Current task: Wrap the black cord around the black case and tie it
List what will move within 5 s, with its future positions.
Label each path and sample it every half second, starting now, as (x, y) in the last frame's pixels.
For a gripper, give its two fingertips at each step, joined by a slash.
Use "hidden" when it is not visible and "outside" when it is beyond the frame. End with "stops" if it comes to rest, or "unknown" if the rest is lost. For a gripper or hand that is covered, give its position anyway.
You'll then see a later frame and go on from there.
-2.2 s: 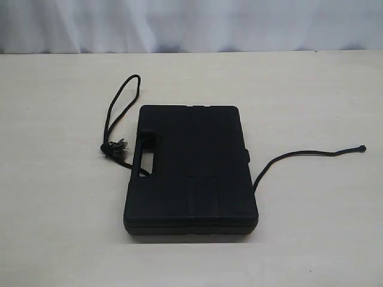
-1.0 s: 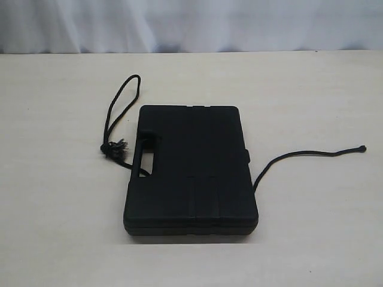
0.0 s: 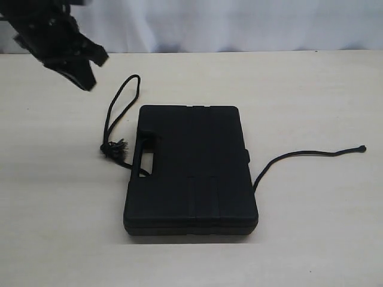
black plastic case: (191, 170) (191, 170) (191, 170) (187, 176) (183, 183) (163, 154) (160, 134) (165, 127) (172, 125) (182, 125) (184, 121)
black cord: (200, 151) (200, 151) (200, 151) (203, 160) (206, 172) (199, 160) (196, 154) (196, 152) (197, 151) (200, 150) (200, 149)
left gripper: (90, 90)/(105, 62) (130, 149)/(145, 135) (129, 149)/(149, 141) (132, 152)/(150, 145) (135, 156)/(151, 149) (116, 136)/(131, 128) (113, 117)/(127, 110) (117, 108)/(131, 103) (122, 106)/(137, 101) (129, 101)/(145, 98) (133, 98)/(148, 91)
right gripper: outside outside outside outside outside (366, 136)/(381, 157) (271, 114)/(274, 159) (210, 111)/(205, 164) (190, 124)/(180, 171) (181, 131)/(173, 173) (186, 133)/(177, 172)

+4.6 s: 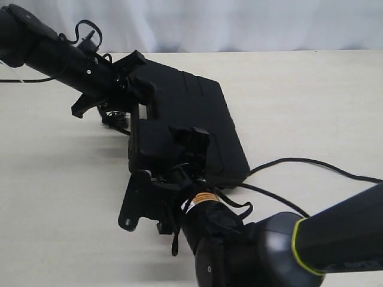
black plastic case: (184, 124) (184, 121) (181, 121) (184, 121) (194, 114) (195, 117) (196, 118) (196, 118) (197, 118) (202, 117) (210, 117)
black cord: (200, 149) (200, 149) (200, 149) (200, 149) (200, 149) (200, 149) (200, 149) (200, 149) (204, 150) (207, 153) (208, 157)
left gripper: (131, 100)/(147, 97) (133, 97)/(148, 90) (129, 98)/(145, 91) (133, 98)/(150, 88) (142, 73)/(151, 66) (107, 76)/(115, 63) (91, 92)/(98, 77) (100, 114)/(108, 106) (111, 120)/(118, 115) (115, 131)/(121, 124) (115, 147)/(120, 137)
right gripper: (181, 132)/(174, 172) (187, 134)/(178, 172) (183, 135)/(175, 172) (189, 134)/(179, 171) (209, 121)/(187, 154) (230, 144)/(204, 171) (242, 158)/(214, 181) (242, 159)/(214, 181) (244, 158)/(215, 180) (249, 157)/(219, 179) (255, 156)/(224, 177)

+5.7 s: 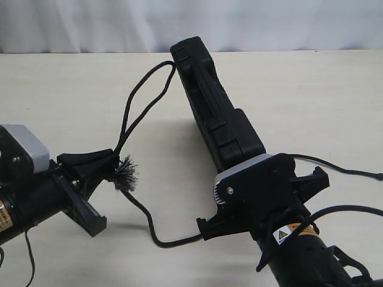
black cord: (208, 163) (209, 168) (214, 168) (218, 166) (221, 178) (217, 168) (219, 170) (221, 169) (223, 166) (226, 176) (220, 168)
left gripper: (114, 169)/(118, 155) (111, 187)/(114, 174) (133, 189)/(137, 176) (155, 175)/(159, 162) (160, 209)/(165, 196) (142, 182)/(144, 168) (145, 185)/(148, 172) (157, 181)/(161, 168) (169, 177)/(172, 165) (170, 211)/(176, 199) (163, 183)/(167, 172)

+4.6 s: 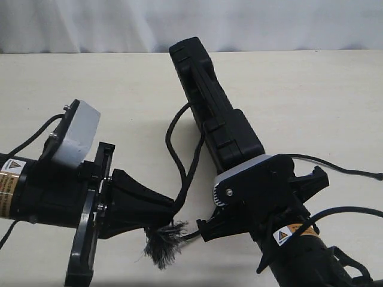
black plastic case: (220, 116) (219, 116) (217, 118) (216, 118) (216, 118) (216, 118) (215, 118) (214, 118) stops
black cord: (226, 177) (220, 167) (207, 159) (192, 168) (184, 173) stops
left gripper: (171, 216)/(176, 204) (162, 178)/(166, 167) (121, 149)/(123, 138) (81, 178)/(89, 172) (64, 191)/(78, 187) (60, 152)/(80, 143) (56, 133)/(77, 124) (55, 138)/(77, 134) (54, 143)/(77, 143) (58, 141)/(74, 141) (64, 138)/(71, 135)

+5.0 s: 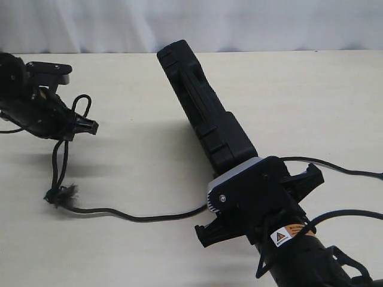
black plastic case: (211, 119) (211, 119) (211, 119) (208, 120) (208, 120) (208, 120) (202, 125) (202, 129) (206, 133) (206, 136) (206, 136)
black cord: (182, 175) (187, 191) (191, 191) (193, 192) (193, 194) (202, 182) (209, 170) (210, 164) (209, 163) stops
left gripper: (65, 138)/(71, 135) (101, 155)/(106, 149) (132, 153)/(136, 146) (139, 152)/(144, 145) (139, 158)/(145, 152) (157, 133)/(163, 127) (168, 116)/(172, 109) (168, 109)/(172, 102) (166, 104)/(170, 98) (164, 100)/(168, 94) (164, 99)/(168, 93)
right gripper: (257, 157)/(223, 179) (257, 157)/(223, 179) (257, 157)/(223, 179) (254, 158)/(221, 180) (254, 158)/(221, 180) (254, 158)/(221, 180) (251, 162)/(215, 185) (259, 175)/(213, 197) (266, 179)/(223, 209) (266, 174)/(240, 217) (234, 101)/(239, 142)

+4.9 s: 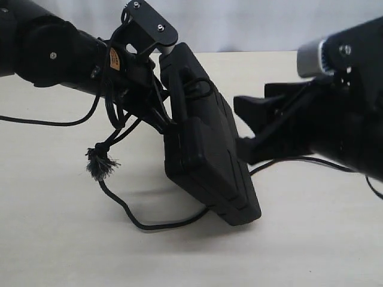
black plastic case: (206, 136) (206, 136) (206, 136) (206, 136) (203, 138) (194, 142) (182, 155) (171, 169) stops
black cord: (207, 162) (207, 162) (207, 162) (207, 162) (208, 161) (209, 158) (211, 156) (213, 155) stops
left gripper: (164, 99)/(168, 93) (164, 99)/(168, 93) (164, 99)/(168, 93) (164, 99)/(168, 93) (160, 101)/(165, 93) (150, 107)/(156, 94) (142, 120)/(152, 105) (138, 134)/(151, 120) (141, 135)/(153, 122) (145, 137)/(154, 124) (147, 138)/(156, 126)
right gripper: (235, 103)/(239, 148) (230, 91)/(240, 119) (226, 78)/(241, 90) (206, 82)/(211, 92) (198, 84)/(199, 91) (200, 82)/(201, 90) (200, 77)/(201, 85) (200, 69)/(202, 79) (207, 60)/(214, 73) (214, 51)/(227, 67) (219, 44)/(236, 63)

